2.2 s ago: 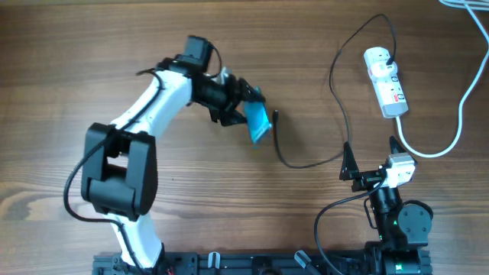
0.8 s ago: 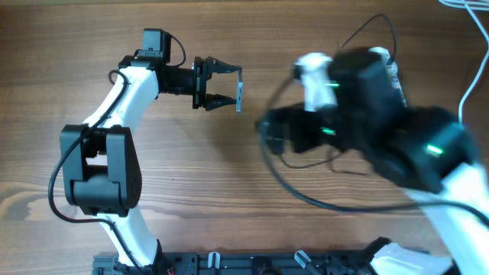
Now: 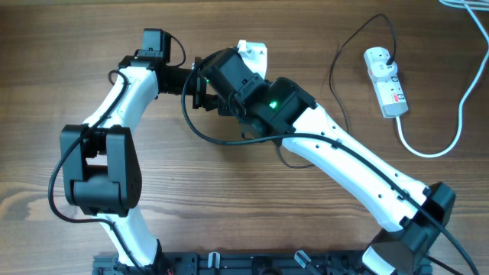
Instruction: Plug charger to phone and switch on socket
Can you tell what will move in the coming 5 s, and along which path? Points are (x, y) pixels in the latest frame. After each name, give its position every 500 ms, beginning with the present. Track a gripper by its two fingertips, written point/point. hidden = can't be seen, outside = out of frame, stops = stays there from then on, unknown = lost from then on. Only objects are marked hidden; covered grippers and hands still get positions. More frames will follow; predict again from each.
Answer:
blue-screen phone: hidden hidden hidden hidden hidden hidden hidden (219, 86) (170, 104) stops
robot's left gripper: (238, 97)/(240, 73) (238, 98)/(240, 73) (238, 97)/(240, 73) (238, 97)/(240, 69) (238, 94)/(239, 64) (238, 86)/(238, 72) (238, 80)/(238, 79) (232, 83)/(232, 83) (167, 102)/(167, 101) stops
robot's right gripper: (231, 89)/(250, 89) (236, 86)/(249, 87) (238, 85)/(243, 85) (242, 84)/(243, 84) (247, 80)/(248, 81) (241, 81)/(242, 82) (232, 64)/(249, 97) (326, 78)/(367, 95) (274, 123)/(299, 127) (276, 123)/(290, 124) (271, 123)/(285, 123)

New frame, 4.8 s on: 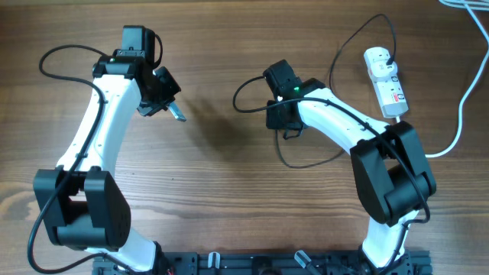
blue-screen phone: (170, 103) (171, 102) (172, 101) (178, 93) (208, 66) (224, 52) (227, 53) (232, 54) stops
black charger cable: (336, 98) (336, 98) (336, 98) (336, 98) (322, 95) (314, 92) stops
robot's left gripper: (168, 100)/(169, 99) (169, 99)/(169, 98) (170, 98)/(171, 97) (170, 98)/(171, 97) (223, 57)/(223, 57) (228, 55)/(228, 55) (232, 55)/(232, 55) (238, 58)/(238, 58) stops
robot's right gripper: (275, 121)/(289, 121) (272, 123)/(286, 124) (275, 123)/(282, 123) (277, 122)/(278, 122) (244, 121)/(244, 121) (241, 112)/(242, 112) (246, 111)/(247, 111) stops

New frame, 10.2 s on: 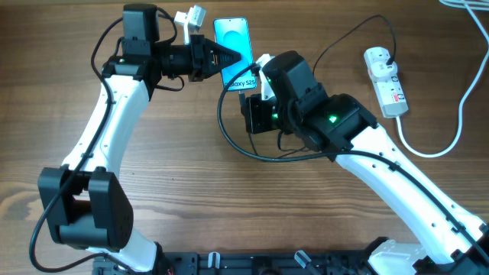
blue-screen phone: (235, 54) (235, 54) (235, 54) (235, 54) (233, 53) (233, 53) (232, 53) (230, 53) (232, 59) (242, 74) (252, 89)
black charger cable: (315, 89) (314, 89) (315, 89) (315, 89) (315, 89) (314, 89) (314, 89) (313, 89) (314, 91) (318, 95) (322, 100)
robot's left gripper: (239, 58)/(239, 58) (239, 59)/(239, 58) (239, 59)/(239, 58) (239, 59)/(239, 58) (237, 57)/(237, 57) (237, 58)/(238, 58) (237, 58)/(238, 58) (237, 59)/(237, 59) (232, 58)/(232, 57) (238, 65)/(238, 65) (254, 96)/(254, 96)
robot's right gripper: (245, 109)/(245, 109) (241, 111)/(242, 111) (245, 110)/(245, 110) (244, 109)/(245, 109) (244, 110)/(245, 110) (243, 109)/(244, 109) (243, 109)/(243, 109) (242, 108)/(242, 108) (236, 102)/(237, 102) (226, 91)/(242, 87) (308, 73)/(347, 87)

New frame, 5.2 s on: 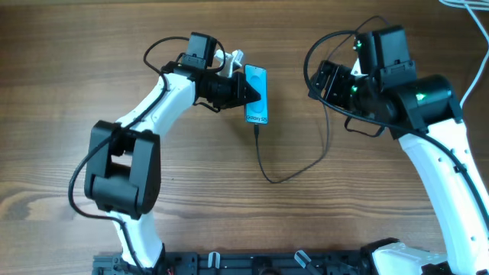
blue-screen phone: (256, 95) (254, 103) (251, 108) (257, 108) stops
robot's left gripper: (259, 98)/(259, 98) (256, 108)/(257, 108) (251, 111)/(255, 110) (236, 111)/(248, 108) (170, 52)/(208, 45) stops
robot's right gripper: (313, 82)/(352, 96) (310, 85)/(348, 101) (309, 84)/(346, 100) (307, 86)/(345, 101) (402, 57)/(435, 82) (430, 72)/(454, 102) (401, 78)/(422, 105) (403, 77)/(423, 105) (399, 79)/(419, 106) stops

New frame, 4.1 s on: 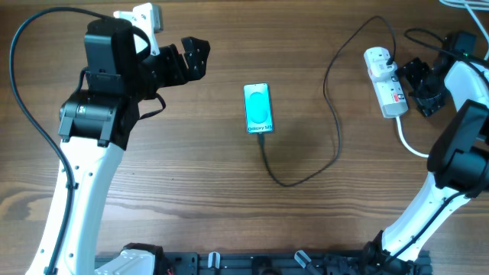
robot's right gripper: (399, 79)/(418, 106) (397, 77)/(417, 104) (397, 77)/(418, 104) (395, 77)/(418, 102) (392, 77)/(416, 102) (378, 84)/(402, 108) (395, 83)/(431, 111) (370, 147)/(405, 174) (367, 146)/(402, 173) (366, 141)/(400, 168) (375, 143)/(417, 157)

